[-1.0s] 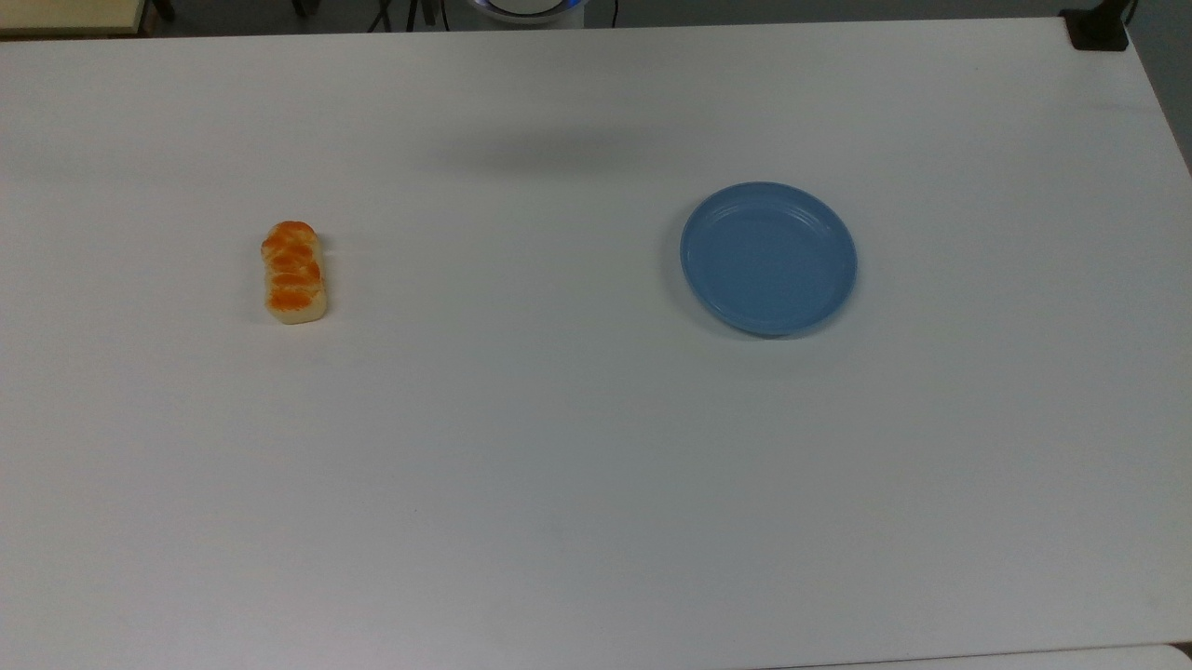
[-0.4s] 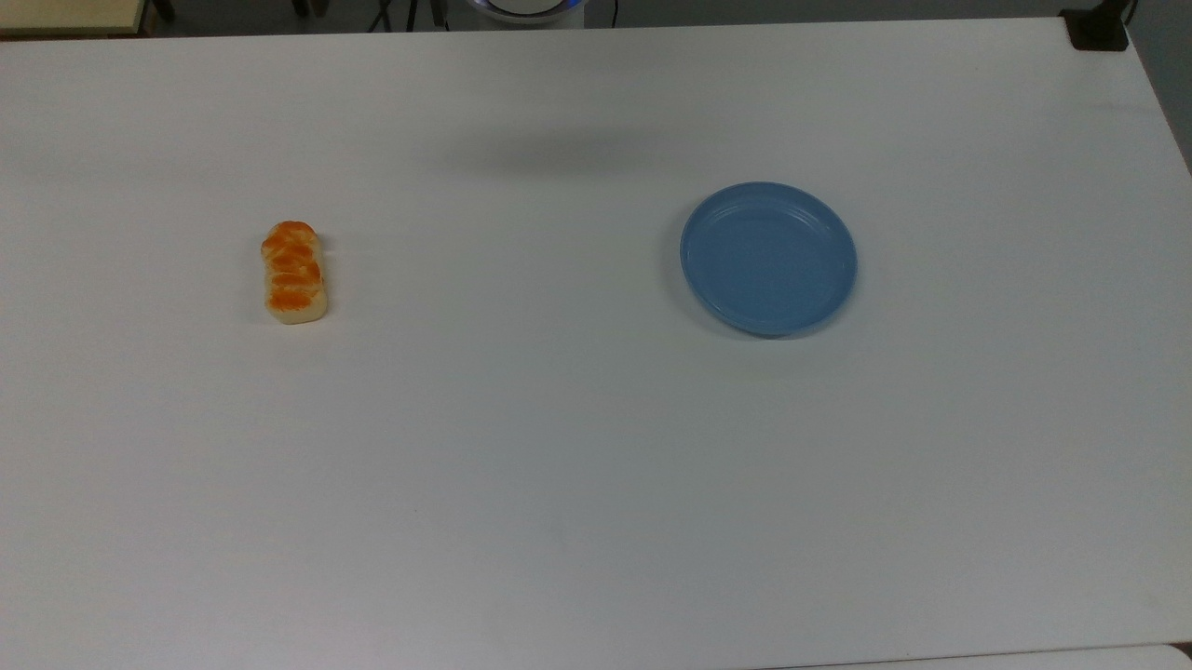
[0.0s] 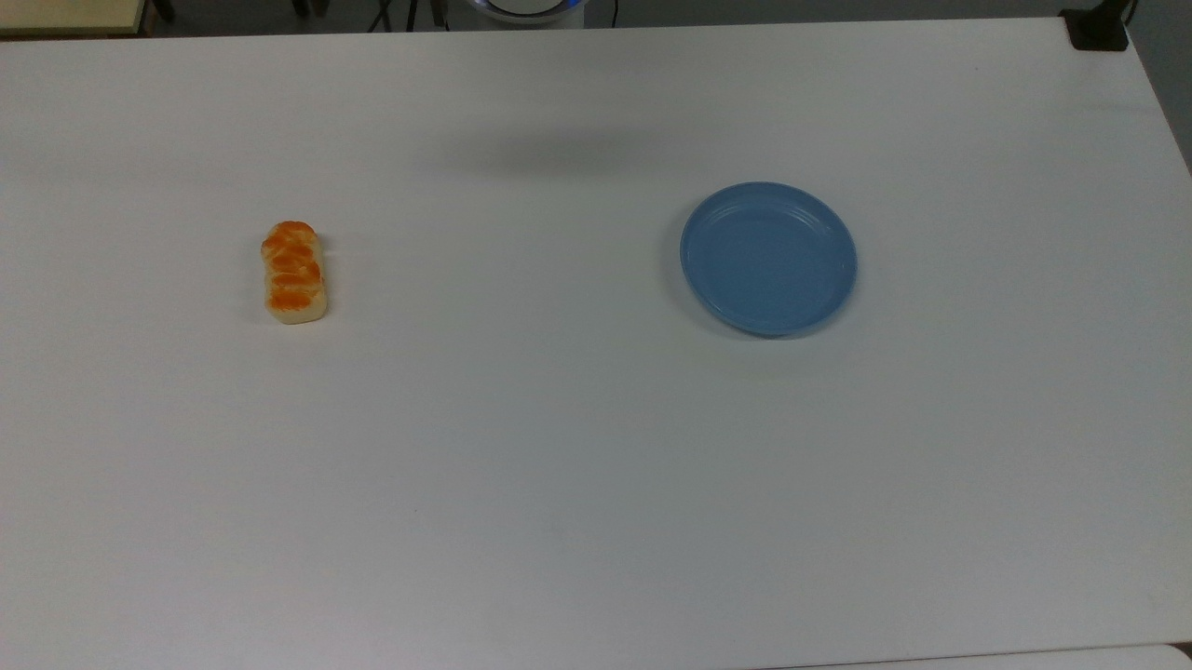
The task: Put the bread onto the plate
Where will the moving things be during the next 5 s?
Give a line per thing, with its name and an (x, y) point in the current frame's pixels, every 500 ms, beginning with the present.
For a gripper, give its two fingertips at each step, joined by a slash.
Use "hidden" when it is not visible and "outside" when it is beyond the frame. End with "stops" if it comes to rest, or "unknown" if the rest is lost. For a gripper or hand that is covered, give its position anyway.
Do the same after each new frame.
golden bread roll: (294, 272) (294, 272) (294, 272) (294, 272) (294, 272) (294, 272) (294, 272) (293, 272) (297, 266) (395, 237) (632, 211)
gripper: (328, 18)/(437, 34) (329, 18)/(437, 35) (329, 18)/(437, 35) (328, 31)/(437, 48) (319, 29)/(427, 47) (250, 87)/(349, 98) (232, 211)/(321, 224) (237, 257)/(319, 270) (271, 274)/(306, 279) (362, 234)/(370, 236) (663, 226)/(671, 228)

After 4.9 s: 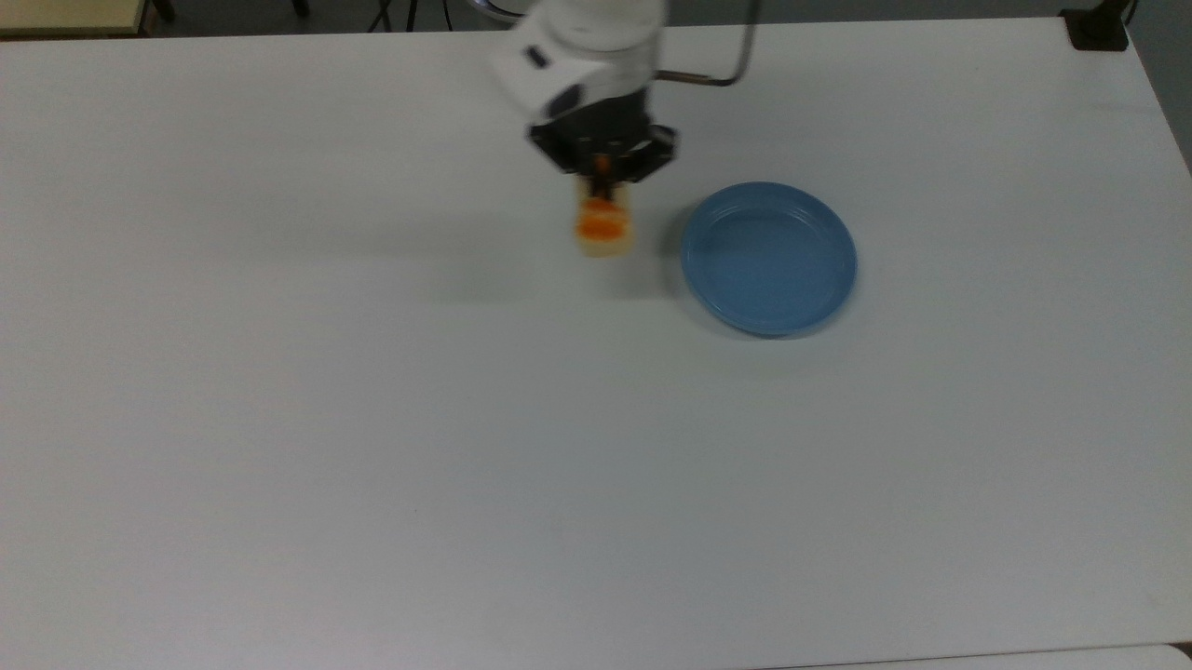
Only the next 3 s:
golden bread roll: (603, 205) (711, 229) (774, 248) (779, 256) stops
gripper: (596, 228)/(605, 230) (776, 249)/(784, 251) (788, 297)/(796, 299) (764, 287)/(828, 305) (695, 240)/(782, 272) (473, 78)/(574, 113) (309, 18)/(420, 40)

